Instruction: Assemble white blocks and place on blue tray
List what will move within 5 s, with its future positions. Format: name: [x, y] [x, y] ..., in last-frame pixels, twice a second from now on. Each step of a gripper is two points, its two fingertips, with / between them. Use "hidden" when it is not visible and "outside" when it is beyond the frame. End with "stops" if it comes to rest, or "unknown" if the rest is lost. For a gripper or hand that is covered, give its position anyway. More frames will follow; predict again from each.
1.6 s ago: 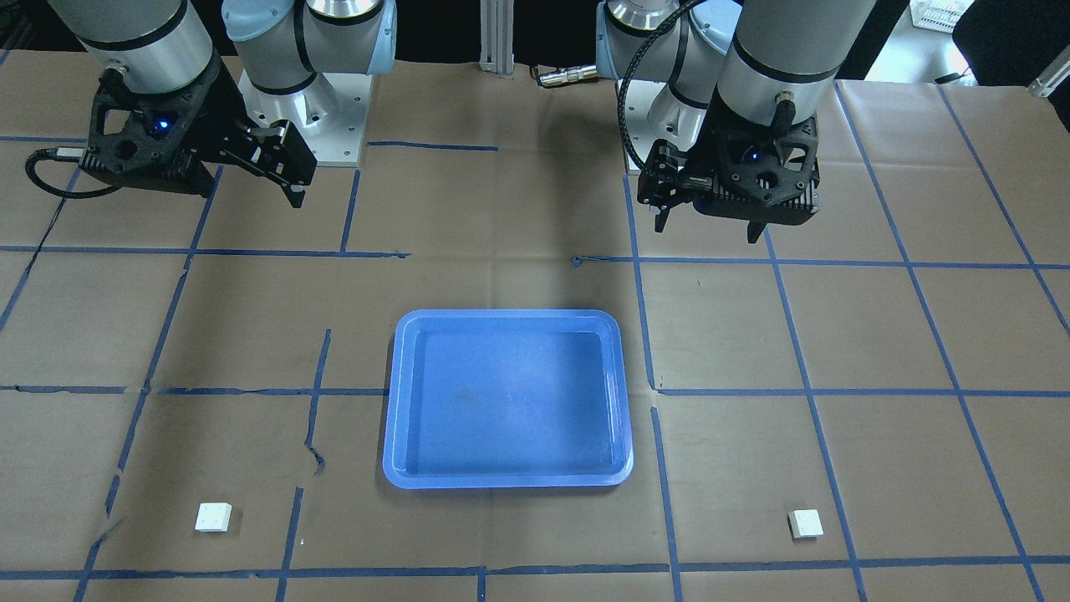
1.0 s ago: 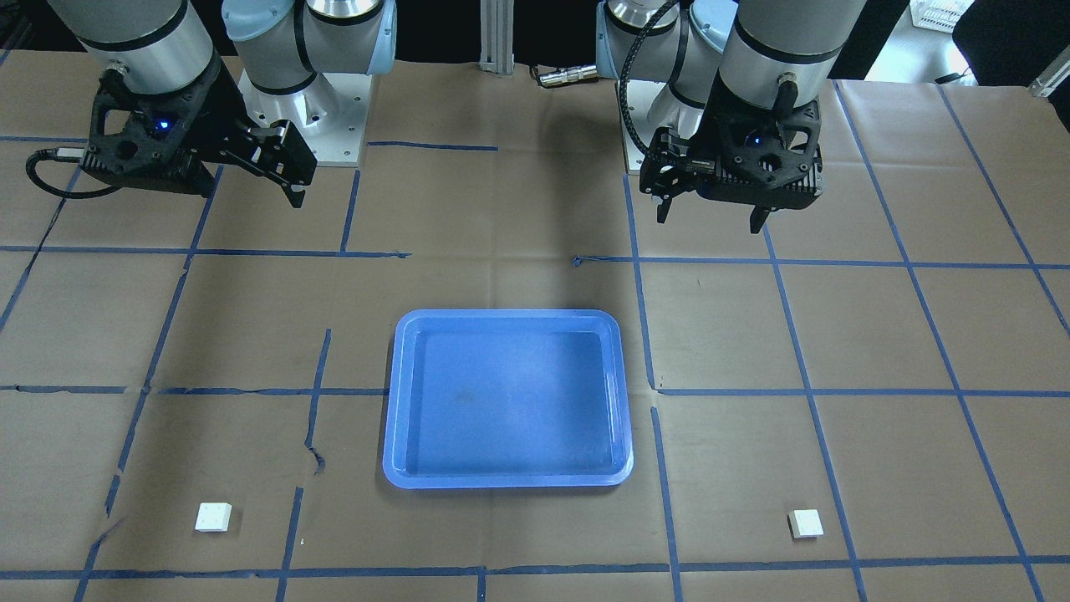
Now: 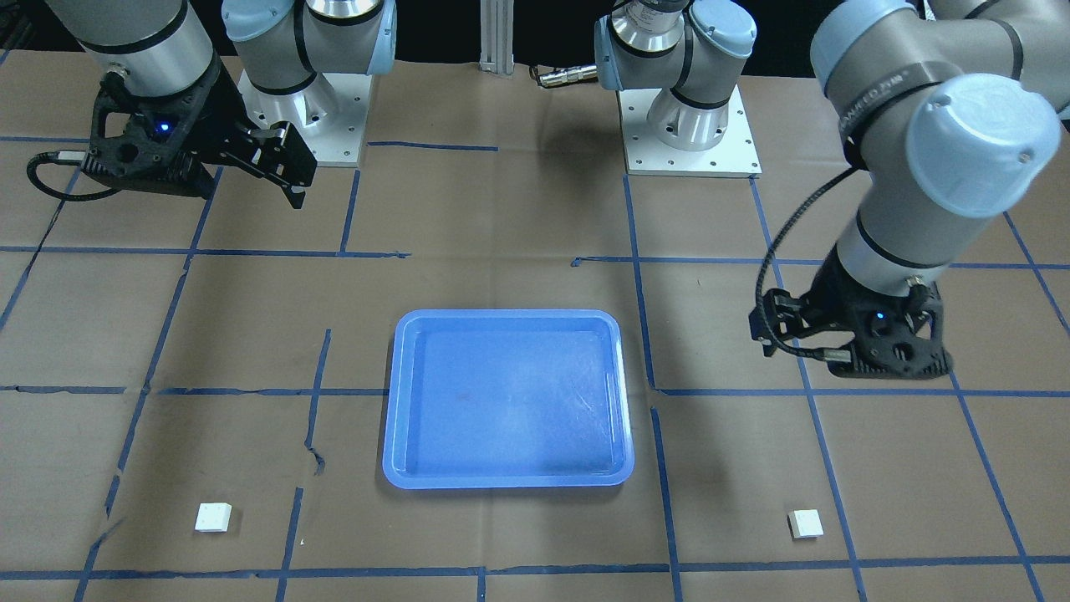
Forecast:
white block: [806, 523] [806, 523] [806, 523] [808, 525] [811, 527] [814, 528] [773, 510] [690, 467] [599, 418] [537, 389] [527, 396]
robot's left gripper: [848, 348]/[767, 346] [876, 458]/[803, 452] [858, 508]/[790, 501] [846, 516]/[781, 509] [834, 523]/[783, 517] [820, 529]/[795, 527] [793, 514]/[768, 510] [638, 451]/[615, 439] [551, 392]/[539, 373] [531, 390]/[529, 368] [523, 401]/[521, 380]
robot's right gripper: [298, 202]/[216, 193] [292, 202]/[206, 206] [270, 205]/[187, 238] [246, 247]/[189, 310] [161, 328]/[136, 407] [145, 395]/[122, 476] [183, 446]/[163, 523] [198, 470]/[180, 543] [206, 477]/[190, 547] [208, 481]/[194, 545] [209, 497]/[200, 537]

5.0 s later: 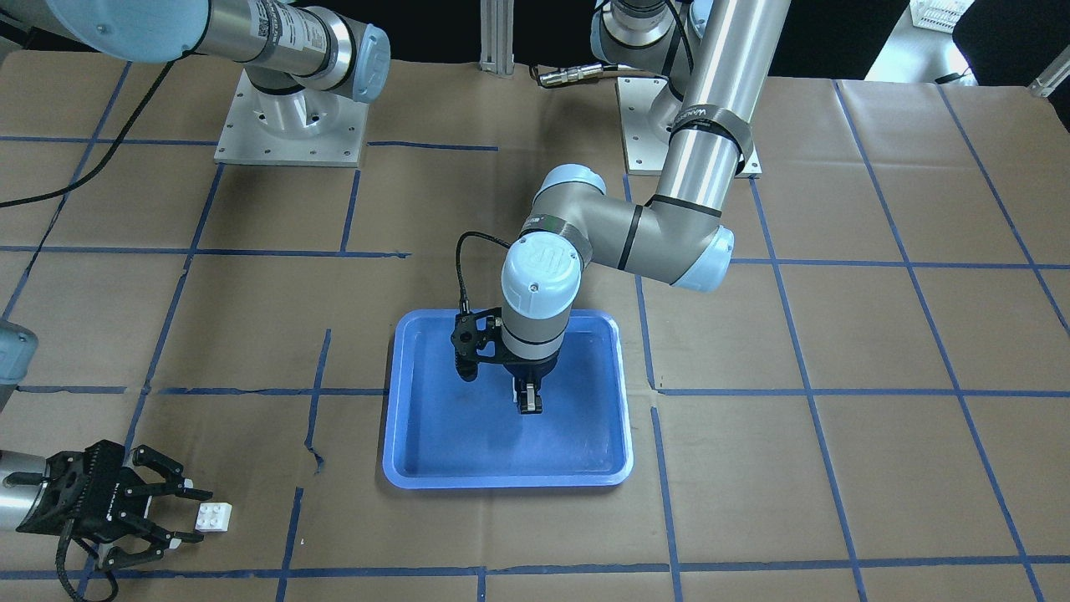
white block: [214, 517] [208, 517] [202, 518] [247, 486] [330, 432] [412, 399] [482, 390] [487, 394] [493, 394] [500, 390] [505, 386]
robot's left gripper: [523, 402]/[521, 380] [523, 401]/[517, 347] [578, 338]/[551, 280] [688, 283]/[623, 240] [766, 237]/[683, 222] [771, 225]/[689, 221] stops
robot's right gripper: [209, 497]/[200, 537] [211, 500]/[204, 534] [207, 505]/[200, 532] [208, 481]/[201, 509] [304, 407]/[301, 433] [424, 383]/[422, 405] [481, 380]/[478, 401] [489, 386]/[485, 407] [491, 381]/[487, 402] [497, 377]/[494, 398] [503, 373]/[500, 394]

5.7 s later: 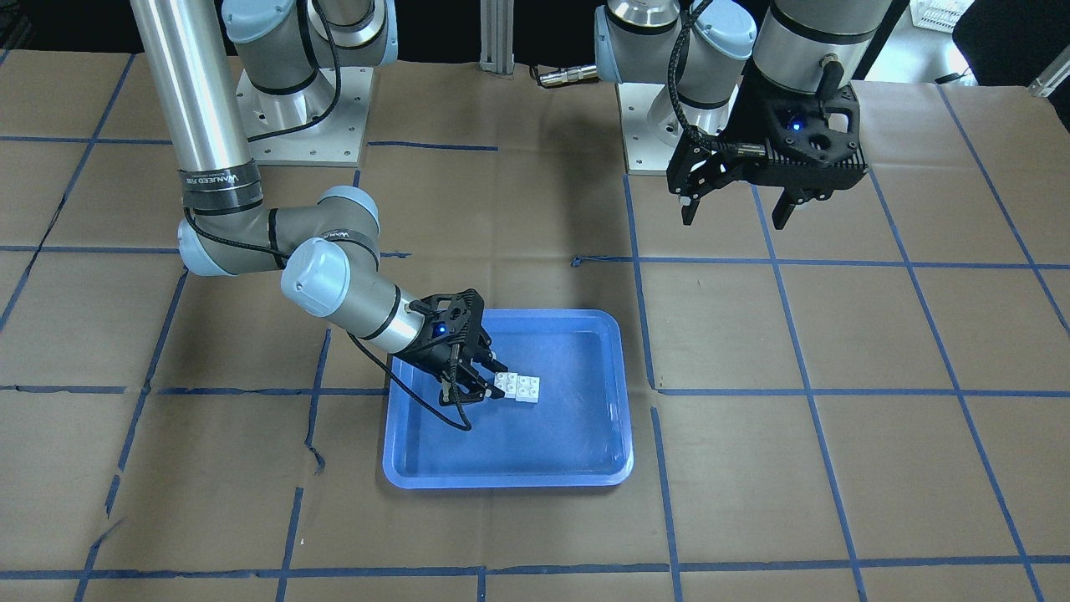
robot's right gripper: [503, 373]/[501, 393] [503, 373]/[501, 394] [504, 373]/[501, 394] [504, 373]/[501, 394] [503, 374]/[500, 395] [503, 375]/[500, 396] [503, 374]/[500, 398] [503, 368]/[498, 404] [502, 360]/[490, 413] [490, 354]/[463, 410] [463, 348]/[416, 395]

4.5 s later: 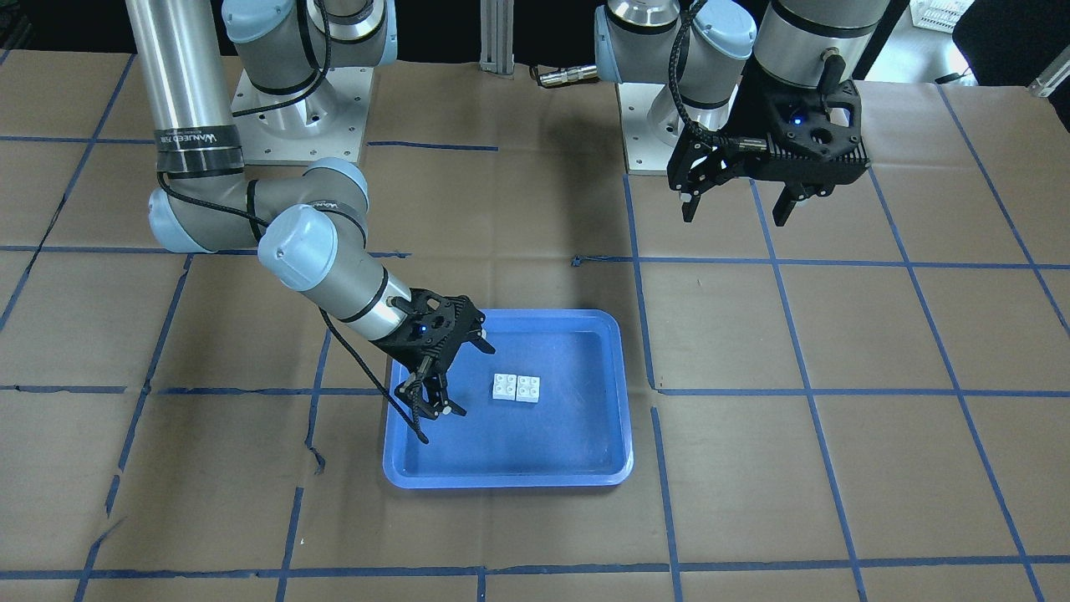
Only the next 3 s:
robot's right gripper: [490, 354]/[464, 410] [463, 348]/[417, 395] [438, 324]/[378, 355] [406, 279]/[337, 301] [357, 236]/[277, 250] [321, 202]/[237, 207] [308, 167]/[224, 169]

